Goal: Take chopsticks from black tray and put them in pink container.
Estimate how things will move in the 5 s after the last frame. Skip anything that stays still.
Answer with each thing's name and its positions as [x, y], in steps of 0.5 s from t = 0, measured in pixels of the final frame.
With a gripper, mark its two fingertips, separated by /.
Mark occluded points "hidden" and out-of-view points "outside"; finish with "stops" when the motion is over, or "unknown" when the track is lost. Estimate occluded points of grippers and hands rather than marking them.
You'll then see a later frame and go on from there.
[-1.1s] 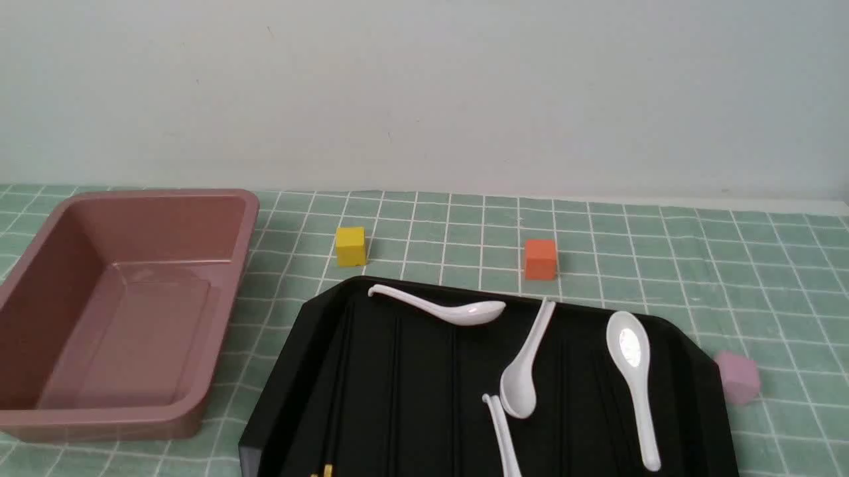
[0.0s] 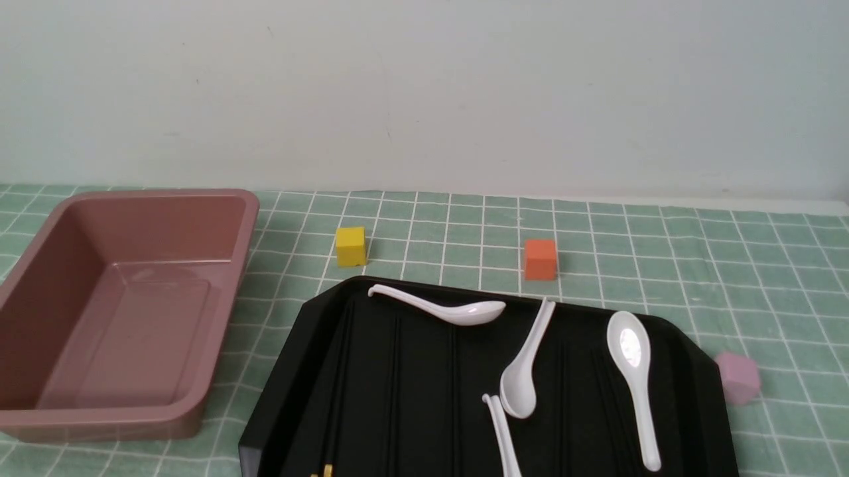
black chopstick with gold tip: [330, 392] [330, 392] [330, 392] [330, 392] [330, 392] [330, 392] [330, 392] [242, 351] [122, 295] [99, 306] [109, 337]
black chopstick with gold tip: [340, 390] [340, 390] [340, 390] [340, 390] [340, 390] [340, 390] [340, 390] [251, 347] [129, 288] [128, 300] [166, 333]
robot's left gripper: outside outside outside [178, 472]/[178, 472] [323, 462]/[332, 460] [299, 464]/[339, 462] [319, 467]/[345, 466] [297, 330]/[314, 326] [63, 332]/[81, 329] [71, 356]/[111, 352] [43, 341]/[43, 341]

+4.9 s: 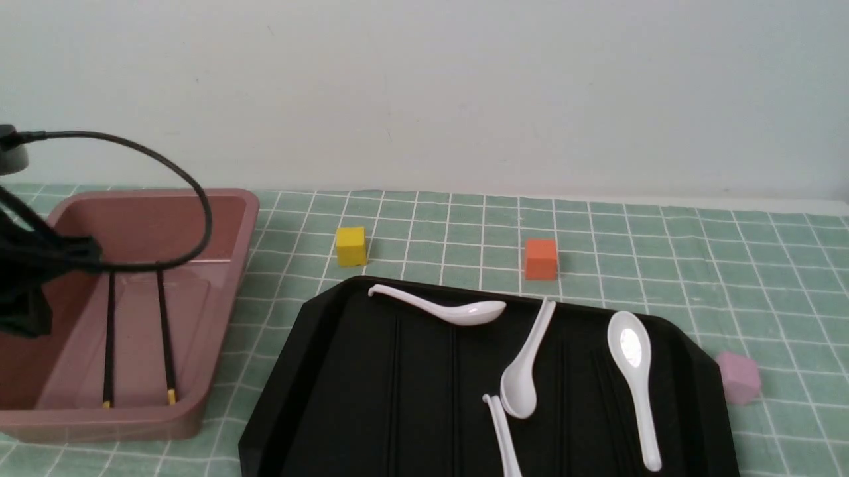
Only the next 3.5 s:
robot's left gripper: [36, 324]/[36, 324] [110, 420]/[110, 420] [84, 399]/[84, 399] [50, 472]/[51, 472] outside outside stops

